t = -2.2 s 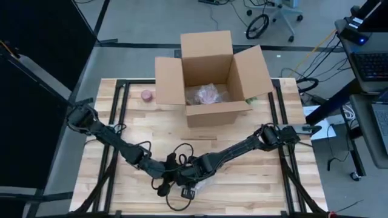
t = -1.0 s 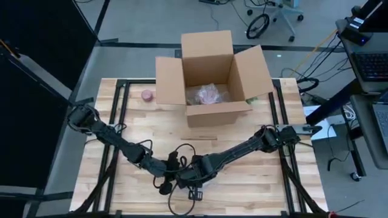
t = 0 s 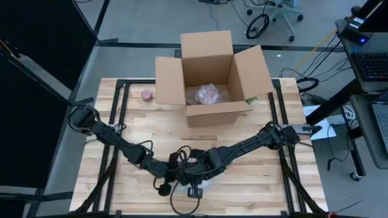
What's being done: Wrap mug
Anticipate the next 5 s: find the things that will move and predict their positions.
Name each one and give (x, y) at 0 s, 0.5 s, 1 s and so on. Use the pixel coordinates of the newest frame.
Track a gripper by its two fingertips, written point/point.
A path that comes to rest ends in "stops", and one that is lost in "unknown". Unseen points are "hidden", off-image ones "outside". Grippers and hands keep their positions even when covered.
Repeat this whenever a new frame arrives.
clear bubble wrap sheet: (192, 179) (190, 180) (189, 180) (189, 180) (188, 180) (189, 181) (191, 184) (190, 184) (187, 184) (182, 183) (177, 183)
left gripper: (186, 179)/(186, 177) (186, 179)/(186, 177) (186, 179)/(186, 177) (177, 178)/(178, 176) (169, 177)/(169, 175) (165, 179)/(166, 175) (176, 188)/(178, 183) (176, 190)/(177, 188) (172, 191)/(173, 189) (166, 189)/(167, 188) (160, 188)/(161, 186)
right gripper: (183, 171)/(184, 181) (189, 179)/(189, 189) (195, 186)/(195, 196) (189, 185)/(190, 193) (184, 183)/(184, 190) (180, 183)/(179, 187) (179, 184)/(178, 187) (178, 184)/(178, 187) (177, 183)/(176, 186) (175, 182)/(174, 185) (172, 181)/(172, 184)

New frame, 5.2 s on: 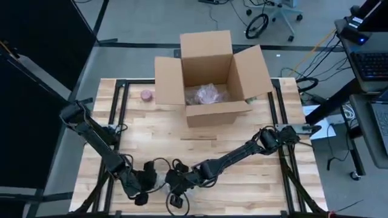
clear bubble wrap sheet: (175, 182) (173, 179) (174, 178) (173, 176) (174, 176) (175, 176) (176, 176) (175, 177) (172, 177) (169, 177) (167, 176)
left gripper: (158, 188)/(158, 186) (159, 180)/(161, 171) (173, 177)/(174, 173) (158, 170)/(158, 167) (160, 182)/(161, 180) (167, 185)/(168, 182) (171, 187)/(172, 185) (160, 191)/(160, 188) (153, 191)/(154, 189) (150, 193)/(151, 191) (149, 194)/(149, 192)
right gripper: (172, 180)/(171, 183) (169, 177)/(168, 180) (170, 178)/(170, 181) (172, 173)/(172, 176) (172, 173)/(172, 176) (172, 173)/(172, 176) (172, 171)/(172, 175) (173, 169)/(173, 173) (176, 164)/(177, 171) (182, 170)/(182, 182) (181, 176)/(181, 188)

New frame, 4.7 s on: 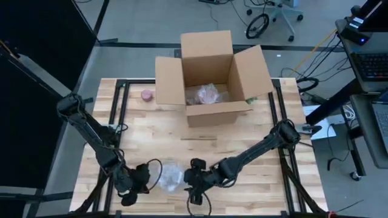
orange mug: (172, 177) (170, 177) (169, 177) (168, 176) (161, 163) (172, 128) (184, 92) (192, 72) (195, 77) (198, 82) (199, 85)
clear bubble wrap sheet: (168, 177) (167, 176) (164, 175) (164, 174) (156, 161) (169, 121) (181, 82) (190, 60) (194, 66) (198, 72) (200, 75)
left gripper: (149, 193)/(150, 191) (149, 194)/(149, 192) (149, 194)/(149, 192) (144, 192)/(144, 190) (133, 174)/(134, 172) (131, 163)/(131, 161) (128, 152)/(129, 151) (130, 143)/(130, 141) (137, 136)/(137, 134) (143, 130)/(143, 128) (143, 130)/(143, 128)
right gripper: (184, 176)/(184, 190) (179, 176)/(179, 187) (176, 179)/(176, 182) (175, 180)/(175, 183) (170, 167)/(170, 170) (182, 130)/(182, 133) (193, 94)/(193, 97) (200, 73)/(200, 76) (201, 77)/(201, 79) (203, 80)/(203, 83) (205, 82)/(206, 87)

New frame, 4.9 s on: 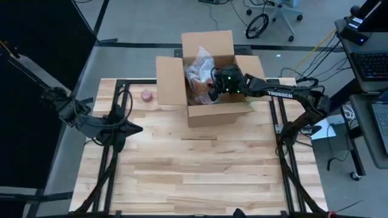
left gripper: (143, 130)/(143, 128) (143, 130)/(143, 128) (143, 130)/(143, 128) (143, 130)/(143, 128) (143, 130)/(143, 128) (143, 129)/(143, 127) (143, 129)/(143, 127) (146, 130)/(146, 128) (151, 131)/(151, 129) (155, 133)/(155, 131) (156, 132)/(156, 130)
right gripper: (206, 83)/(206, 86) (204, 81)/(206, 90) (202, 71)/(203, 79) (200, 61)/(201, 69) (198, 59)/(199, 65) (197, 61)/(198, 66) (196, 64)/(197, 67) (205, 85)/(205, 87) (216, 109)/(216, 112) (227, 134)/(227, 136) (237, 158)/(237, 160)

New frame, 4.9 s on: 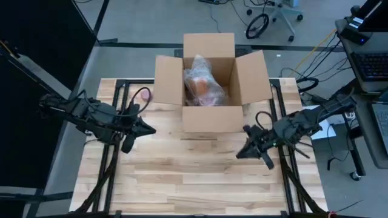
left gripper: (156, 132)/(156, 130) (156, 130)/(156, 128) (156, 125)/(156, 123) (155, 120)/(155, 118) (154, 122)/(154, 121) (164, 137)/(164, 135) (155, 136)/(155, 134) stops
right gripper: (236, 156)/(236, 157) (237, 168)/(238, 170) (238, 145)/(239, 147) (243, 137)/(243, 139) (245, 134)/(245, 136) (244, 130)/(244, 131) stops

